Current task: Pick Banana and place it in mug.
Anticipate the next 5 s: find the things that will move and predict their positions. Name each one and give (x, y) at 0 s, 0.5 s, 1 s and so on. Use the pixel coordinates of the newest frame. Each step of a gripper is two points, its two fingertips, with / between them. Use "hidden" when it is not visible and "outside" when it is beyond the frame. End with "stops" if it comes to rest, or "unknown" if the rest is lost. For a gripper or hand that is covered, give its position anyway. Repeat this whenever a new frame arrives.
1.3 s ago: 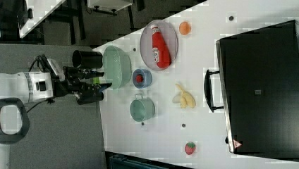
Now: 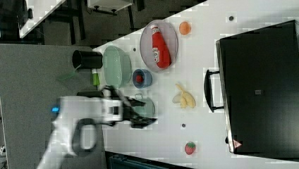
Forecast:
yellow peeled toy banana: (186, 98) (186, 99) (187, 101) (186, 99) (182, 94) (169, 94) (151, 99) (135, 107) (119, 115) (112, 117) (125, 112)
black robot gripper: (146, 104)/(157, 120) (163, 103)/(172, 115) (180, 103)/(187, 110) (188, 101)/(192, 105) (183, 96)/(187, 99) (169, 98)/(173, 100) (150, 103)/(154, 105) (134, 111)/(138, 113) (118, 119)/(122, 121) (110, 120)/(115, 123) (116, 112)/(123, 118)

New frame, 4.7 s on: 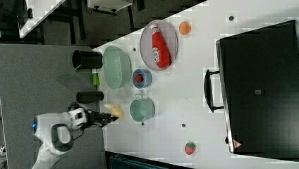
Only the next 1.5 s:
yellow peeled toy banana: (116, 112) (133, 111) (141, 111) (143, 111)
black robot gripper: (114, 115)/(118, 118) (118, 110)/(126, 117) (111, 105)/(122, 116) (96, 100)/(107, 114)

